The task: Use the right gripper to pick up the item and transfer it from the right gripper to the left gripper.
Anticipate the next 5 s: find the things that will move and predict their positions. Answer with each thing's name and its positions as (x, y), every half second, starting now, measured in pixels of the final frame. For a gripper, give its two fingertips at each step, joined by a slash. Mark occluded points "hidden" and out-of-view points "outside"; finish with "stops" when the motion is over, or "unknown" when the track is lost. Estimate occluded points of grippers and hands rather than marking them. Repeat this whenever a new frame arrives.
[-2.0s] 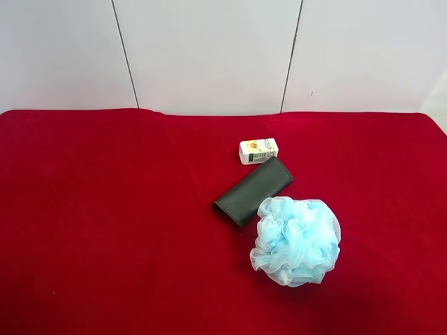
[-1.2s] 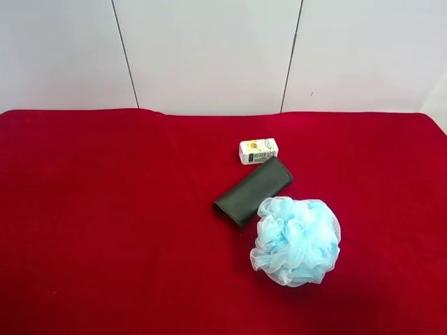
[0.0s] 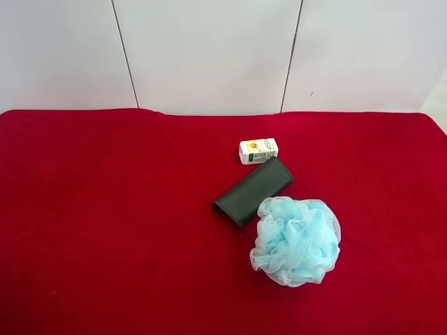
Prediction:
black leather glasses case: (253, 191) (253, 191) (253, 191) (253, 191) (253, 191) (253, 191) (253, 191) (253, 191) (253, 191) (253, 191) (248, 179)
right gripper: outside (382, 102)/(388, 29) (331, 140)/(309, 75) (296, 165)/(268, 109) (275, 185)/(246, 133) (274, 194)/(247, 143) (276, 198)/(249, 151) (285, 198)/(257, 151) (283, 198)/(256, 153) (282, 198)/(256, 155) (274, 187)/(255, 151)

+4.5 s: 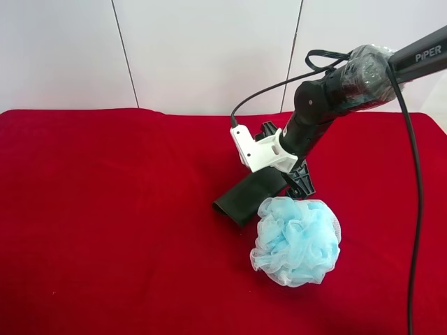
black leather glasses case: (253, 191) (248, 179) (243, 166) (238, 154) (180, 126) (139, 112) (129, 93) (128, 90) (129, 88) (129, 85) (125, 78)
left gripper: outside outside outside outside outside outside outside outside (67, 97)/(26, 114) (133, 80)/(82, 100) (144, 67)/(96, 80)
right gripper: (282, 198)/(256, 155) (274, 187)/(254, 151) (266, 175)/(253, 147) (257, 164)/(252, 143) (203, 145)/(202, 124) (158, 140)/(167, 122) (147, 126)/(157, 107) (145, 124)/(156, 105) (144, 123)/(156, 104) (141, 121)/(155, 102) (134, 117)/(149, 96)

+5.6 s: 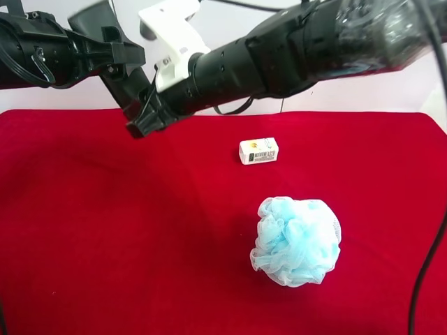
black leather glasses case: (111, 63) (109, 62) (108, 62) (112, 69) (113, 72) (113, 72) (114, 72) (114, 72) (120, 81) (124, 86) (131, 96)
left gripper: (145, 56)/(98, 68) (128, 49)/(104, 66) (124, 47)/(106, 65) (124, 48)/(109, 62) (124, 49)/(110, 61) (124, 49)/(110, 61) (124, 49)/(110, 61) (124, 49)/(110, 61) (128, 56)/(116, 68) (130, 61)/(119, 73) (136, 70)/(126, 81)
right gripper: (122, 105)/(139, 83) (118, 104)/(137, 82) (117, 104)/(136, 83) (107, 110)/(139, 89) (103, 112)/(140, 91) (171, 148)/(208, 114) (259, 195)/(297, 145) (348, 242)/(386, 176) outside outside outside

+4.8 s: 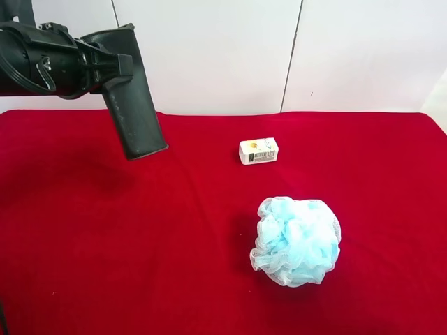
black leather glasses case: (127, 92) (137, 102) (172, 94) (137, 123) (112, 144) (111, 140) (101, 154) (105, 153) stops
left gripper: (133, 66)/(123, 78) (141, 78)/(131, 86) (180, 70)/(170, 75) (143, 103)/(131, 105) (117, 128)/(103, 127) (116, 126)/(102, 124) (127, 130)/(84, 127) (126, 131)/(82, 126) (106, 128)/(59, 125) (75, 106)/(17, 108) (75, 122)/(18, 124)

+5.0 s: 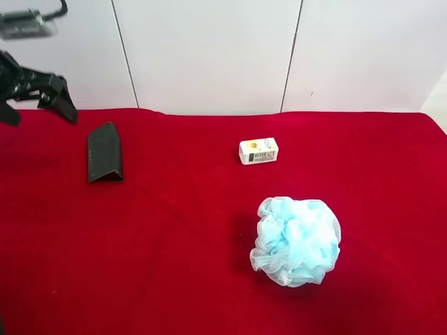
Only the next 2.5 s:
left gripper: (75, 123)/(18, 125) (58, 163)/(1, 165) outside outside outside outside

